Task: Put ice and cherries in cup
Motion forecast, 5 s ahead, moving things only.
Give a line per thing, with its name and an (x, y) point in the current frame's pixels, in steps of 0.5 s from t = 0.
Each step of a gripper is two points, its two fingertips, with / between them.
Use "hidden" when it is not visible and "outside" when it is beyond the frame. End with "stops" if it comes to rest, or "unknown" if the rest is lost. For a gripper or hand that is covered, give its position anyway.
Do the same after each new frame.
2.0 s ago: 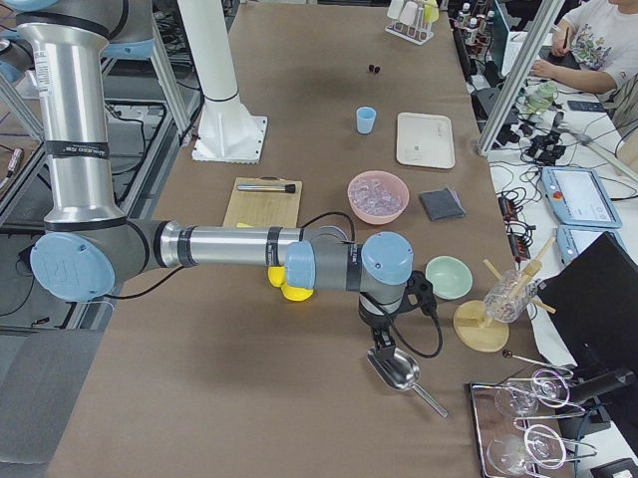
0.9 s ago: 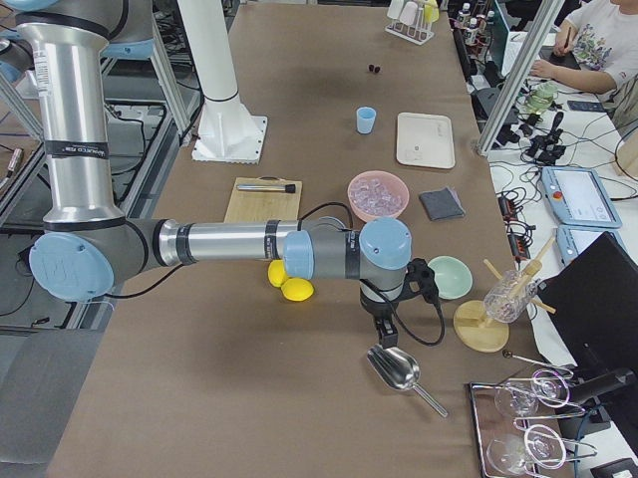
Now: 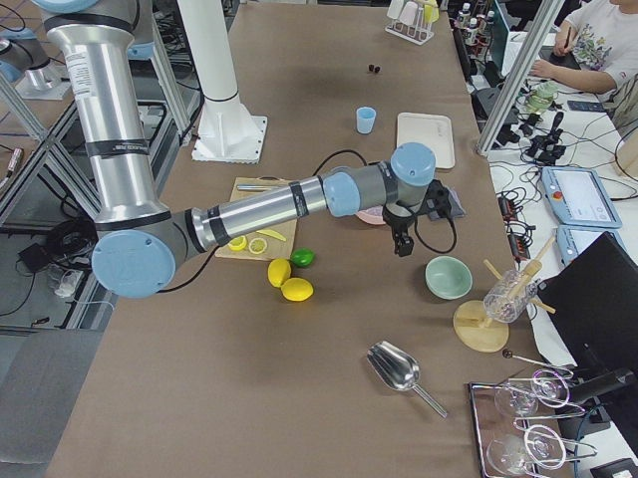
clear ice cube: hidden hidden hidden (383, 204) (383, 204) (383, 204) (383, 204) (383, 203) (383, 202) (383, 179) (383, 143)
robot's right gripper: (387, 223)/(397, 253) (384, 177)/(394, 201) (379, 178)/(388, 199) (375, 184)/(384, 204) (374, 189)/(382, 206) (374, 189)/(382, 205) (374, 190)/(381, 205) (374, 193)/(380, 205) (375, 195)/(379, 202) (383, 172)/(386, 179) (387, 120)/(389, 126)

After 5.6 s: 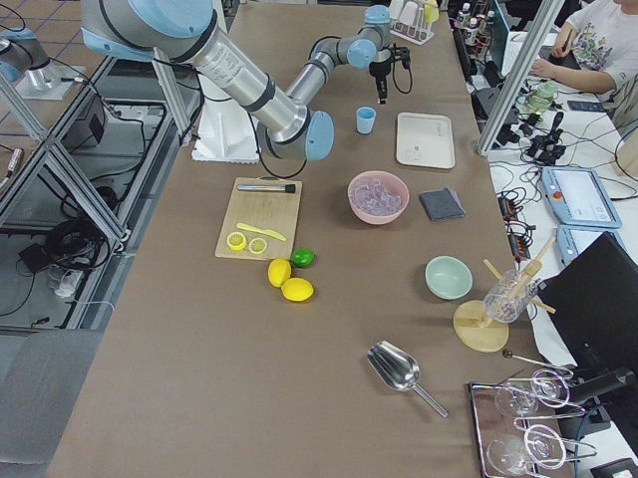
robot's right gripper: (381, 98)/(383, 104) (370, 104)/(371, 109) (370, 104)/(372, 111) (383, 102)/(391, 117) (367, 148)/(384, 163) (365, 178)/(384, 190) (371, 190)/(383, 197) (371, 196)/(382, 203) (366, 197)/(377, 205) (367, 199)/(375, 206) (370, 196)/(376, 200)

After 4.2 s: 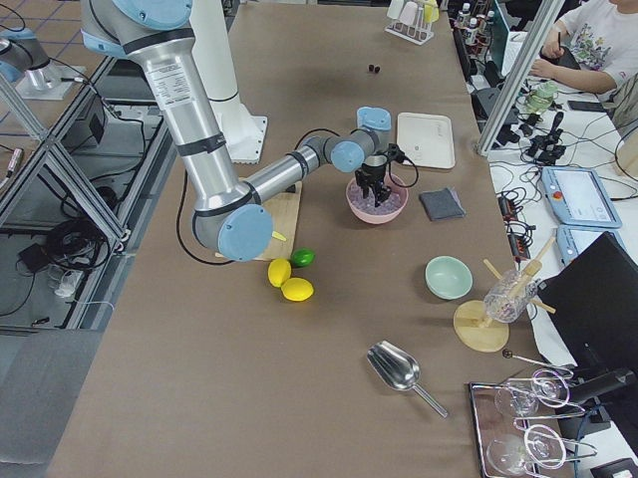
clear ice cube: (372, 201) (372, 201) (374, 176) (377, 136) (377, 105) (371, 110) hidden hidden hidden hidden hidden
robot's right gripper: (366, 197)/(377, 206) (368, 199)/(375, 205) (372, 184)/(378, 188) (380, 118)/(383, 123) (376, 104)/(378, 109) (367, 106)/(369, 110) (370, 102)/(375, 113) (384, 124)/(394, 139) (387, 170)/(393, 176) (380, 185)/(388, 191) (376, 189)/(385, 195)

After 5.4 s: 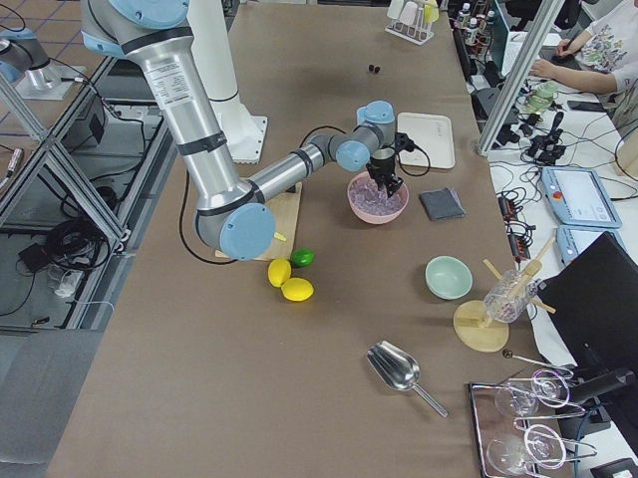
clear ice cube: (383, 194) (383, 194) (383, 184) (384, 169) (385, 154) (379, 134) (372, 113) (368, 105) (368, 111) hidden hidden
robot's left gripper: outside outside outside outside outside outside/(382, 6) (388, 2)/(381, 11) (387, 3)/(380, 12) (387, 3)/(379, 12) (385, 19)/(377, 28) (381, 46)/(373, 56)
robot's right gripper: (381, 189)/(390, 196) (379, 191)/(389, 197) (379, 192)/(388, 197) (381, 191)/(386, 194) (384, 155)/(389, 159) (382, 105)/(385, 109) (370, 95)/(372, 98) (368, 102)/(370, 105) (365, 106)/(369, 112) (371, 97)/(379, 110) (380, 135)/(393, 154)

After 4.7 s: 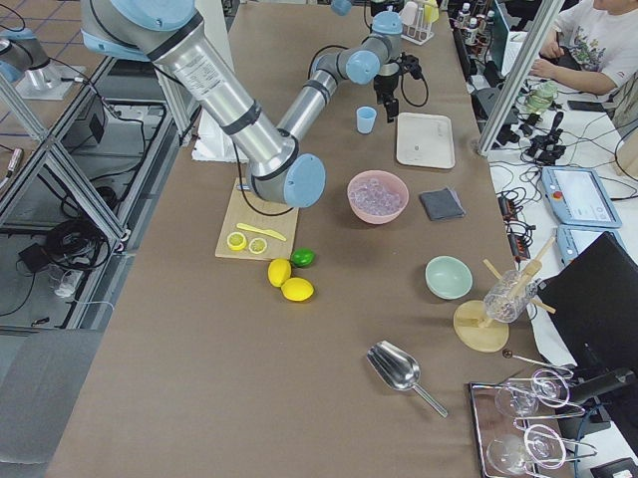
pair of dark cherries: hidden hidden (374, 69) (376, 69) (379, 70) (377, 79) (373, 92) (369, 105) hidden hidden hidden
robot's left gripper: (382, 35)/(374, 44) (382, 53)/(374, 63) (379, 61)/(372, 70) (374, 67)/(371, 73) (377, 65)/(376, 67) (384, 64)/(383, 65) (377, 88)/(376, 89) (368, 98)/(368, 99) (362, 105)/(361, 106) (365, 102)/(362, 107) (378, 74)/(376, 80)
robot's right gripper: (380, 105)/(389, 121) (374, 178)/(391, 199) (348, 251)/(372, 276) (333, 274)/(358, 300) (330, 276)/(356, 302) (329, 278)/(354, 304) (325, 285)/(350, 313) (324, 290)/(348, 318) (323, 293)/(347, 321) (320, 296)/(344, 325) (319, 296)/(343, 325)

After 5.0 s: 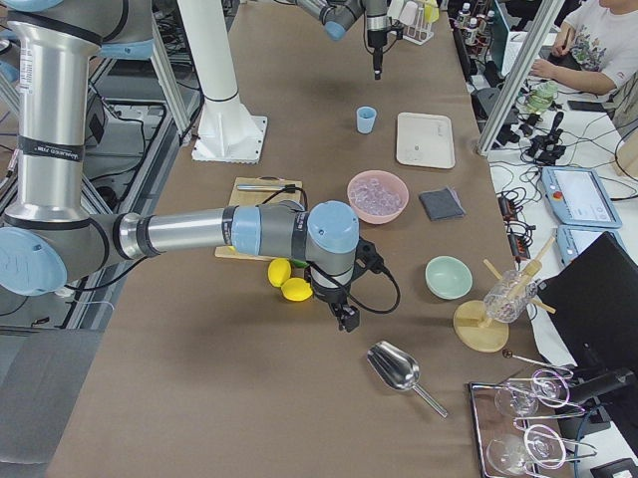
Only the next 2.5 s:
robot's left gripper: (378, 72)/(376, 79) (373, 20)/(370, 24) (364, 1)/(362, 5) outside outside outside

